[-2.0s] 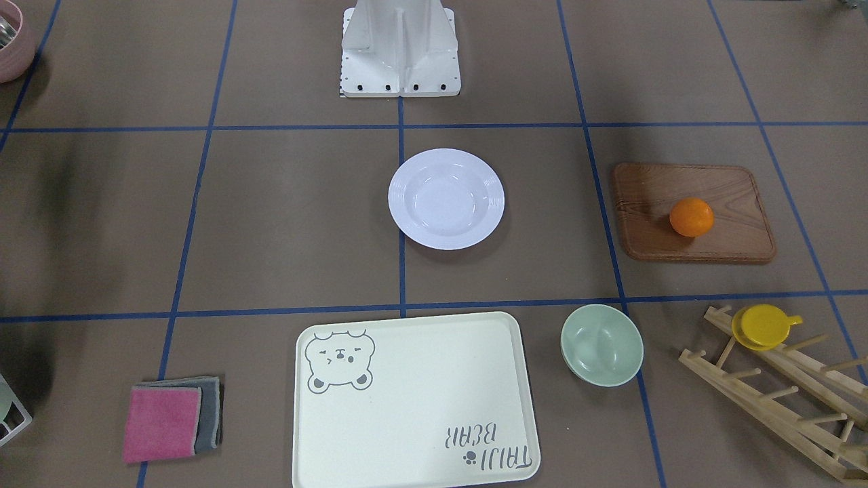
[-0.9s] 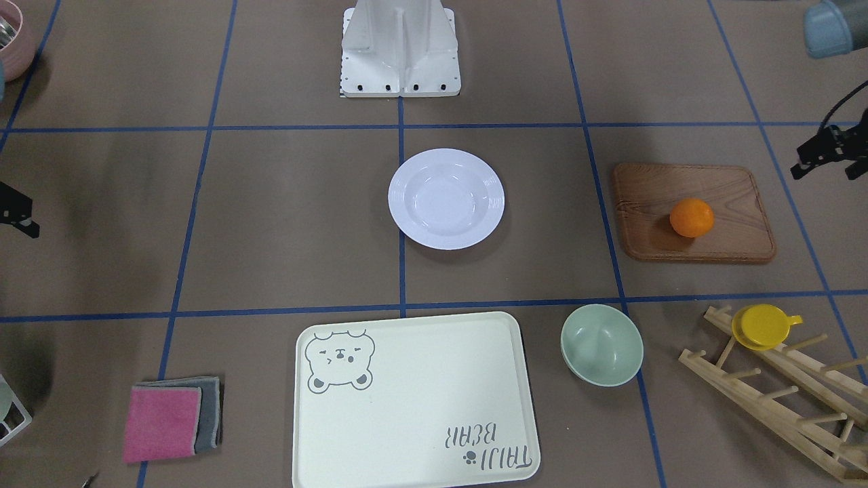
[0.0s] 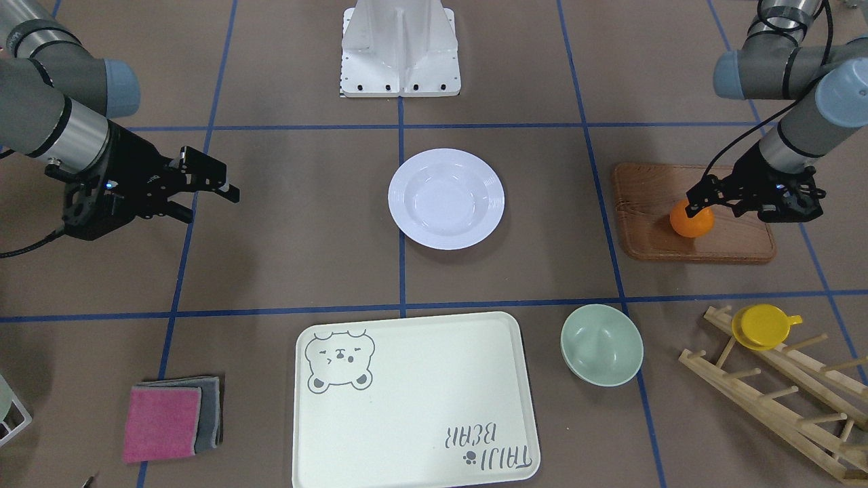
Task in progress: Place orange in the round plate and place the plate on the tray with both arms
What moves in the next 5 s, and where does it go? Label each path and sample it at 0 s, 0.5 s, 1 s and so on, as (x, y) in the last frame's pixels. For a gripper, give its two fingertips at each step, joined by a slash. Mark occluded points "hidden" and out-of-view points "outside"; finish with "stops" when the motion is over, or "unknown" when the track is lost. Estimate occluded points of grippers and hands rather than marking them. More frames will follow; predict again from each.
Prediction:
orange: (692, 217) (692, 217) (692, 217) (666, 211) (602, 198) (537, 184) (461, 165) (444, 178) stops
robot's left gripper: (734, 214)/(690, 213) (724, 221)/(682, 222) (713, 226)/(672, 227) (700, 227)/(664, 229) (677, 221)/(645, 223) (553, 188)/(518, 194) (481, 168)/(446, 174) (485, 167)/(439, 174) (521, 166)/(474, 170) (530, 162)/(483, 166) (531, 162)/(483, 166)
robot's right gripper: (239, 197)/(197, 217) (273, 192)/(235, 212) (290, 184)/(252, 205) (322, 178)/(284, 200) (339, 176)/(301, 198) (380, 166)/(345, 188) (393, 161)/(363, 183) (388, 168)/(360, 190) (394, 168)/(369, 189) (402, 174)/(378, 193) (412, 178)/(389, 195)

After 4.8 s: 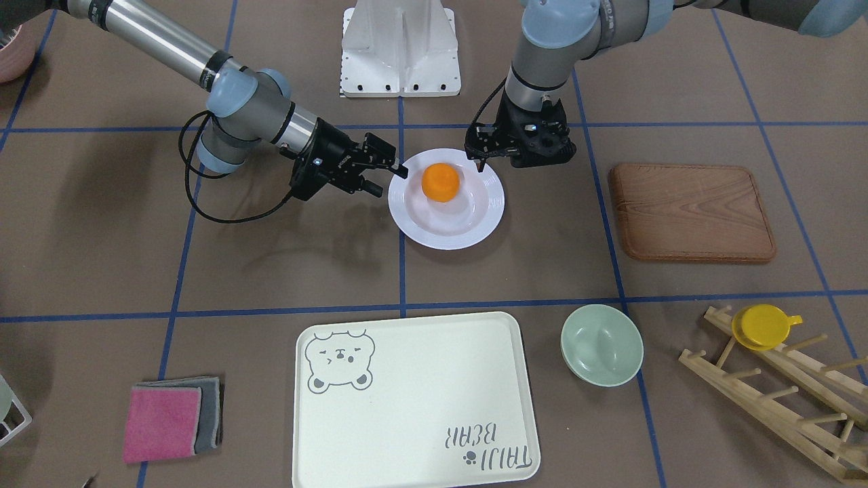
orange: (441, 182) (448, 182) (456, 184) (468, 185) (480, 187) (478, 212) (456, 272) (433, 333) (421, 366) (418, 371) (416, 376)
white round plate: (446, 198) (450, 199) (454, 199) (458, 198) (463, 197) (456, 219) (431, 276) (407, 333) (394, 365) (392, 370) (390, 375)
robot's left gripper: (531, 162)/(483, 166) (531, 162)/(483, 166) (531, 162)/(484, 166) (535, 161)/(486, 163) (540, 161)/(491, 164) (574, 159)/(522, 160) (654, 177)/(597, 176) (682, 187)/(624, 185) stops
robot's right gripper: (406, 175)/(382, 193) (417, 182)/(394, 199) (419, 186)/(402, 198) (424, 187)/(415, 194) (422, 188)/(421, 189) (419, 191)/(418, 192) (387, 243)/(387, 244) (360, 306)/(360, 306) (350, 331)/(349, 331) (356, 335)/(355, 335) (364, 335)/(354, 334)

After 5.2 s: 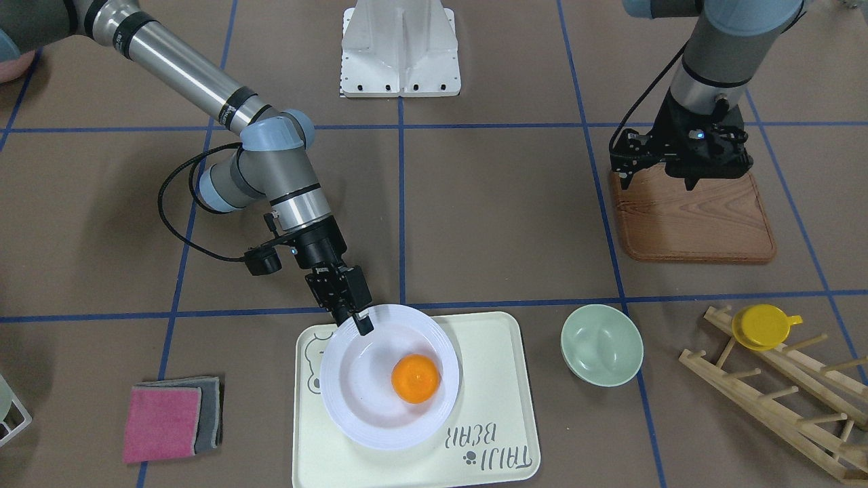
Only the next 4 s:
robot's left gripper: (685, 186)/(626, 184) (685, 184)/(627, 182) (695, 178)/(637, 175) (756, 149)/(697, 143) (849, 134)/(787, 129) outside/(840, 154) outside/(854, 174) stops
robot's right gripper: (367, 332)/(347, 330) (364, 319)/(326, 315) (306, 279)/(264, 282) (216, 231)/(160, 240) (85, 211)/(20, 224) outside outside outside outside

